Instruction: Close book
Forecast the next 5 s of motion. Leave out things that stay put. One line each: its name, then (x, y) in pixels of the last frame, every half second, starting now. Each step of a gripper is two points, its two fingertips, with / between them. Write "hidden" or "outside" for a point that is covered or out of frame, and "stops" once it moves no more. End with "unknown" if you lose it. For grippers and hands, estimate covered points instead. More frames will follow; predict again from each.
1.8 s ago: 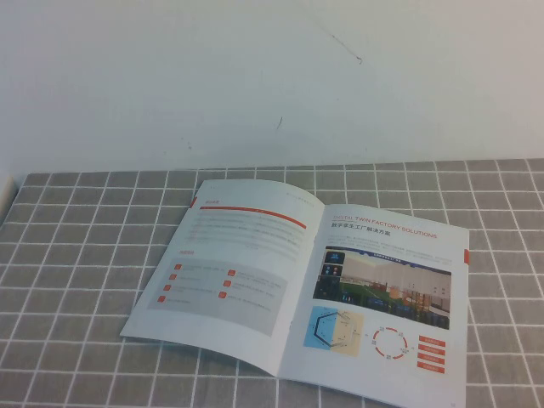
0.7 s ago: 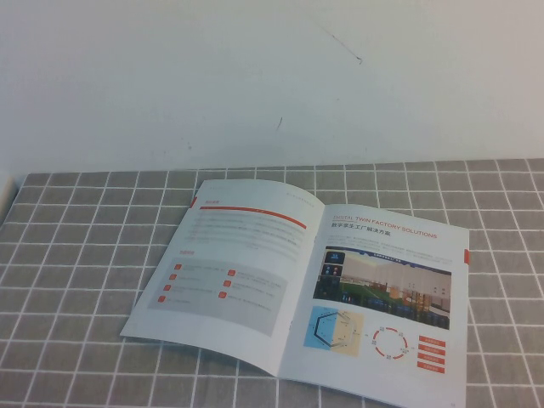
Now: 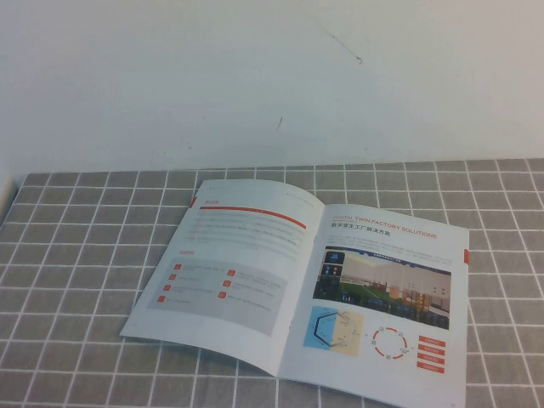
white brochure book: (301, 287) (301, 287) (301, 287) (301, 287) (301, 287) (301, 287) (301, 287) (300, 287) (301, 285) (308, 279) (300, 269)
left gripper: outside outside outside outside outside outside (161, 209)/(161, 219) (166, 218)/(166, 228) (174, 226)/(174, 236) (194, 216)/(194, 227) (215, 171)/(216, 180)
right gripper: outside outside outside outside outside outside (411, 281)/(417, 292) (409, 289)/(414, 299) (406, 295)/(411, 304) (405, 294)/(411, 304) (402, 291)/(408, 300)

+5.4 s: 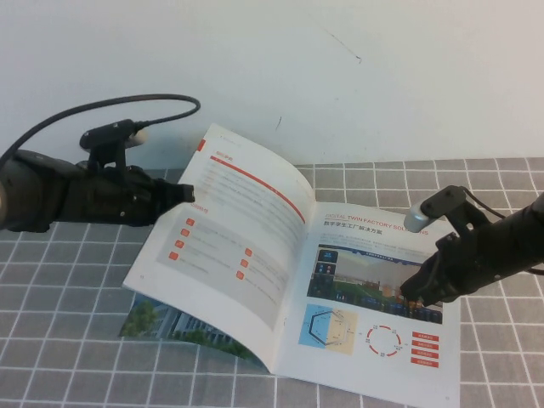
white brochure book: (298, 273) (301, 274) (304, 275) (311, 277) (335, 287) (359, 296) (374, 302) stops
left gripper: (193, 189)/(194, 198) (198, 203)/(198, 212) (203, 217)/(203, 227) (212, 218)/(212, 227) (242, 164)/(241, 175) (271, 110)/(269, 122) (259, 108)/(258, 120) (183, 183)/(186, 194) (107, 258)/(115, 268) (63, 310)/(74, 319) (69, 327)/(80, 335)
right gripper: (401, 289)/(407, 298) (401, 289)/(407, 298) (401, 288)/(407, 298) (402, 286)/(408, 295) (411, 273)/(416, 283) (420, 261)/(424, 271) (425, 253)/(429, 264) outside outside outside outside

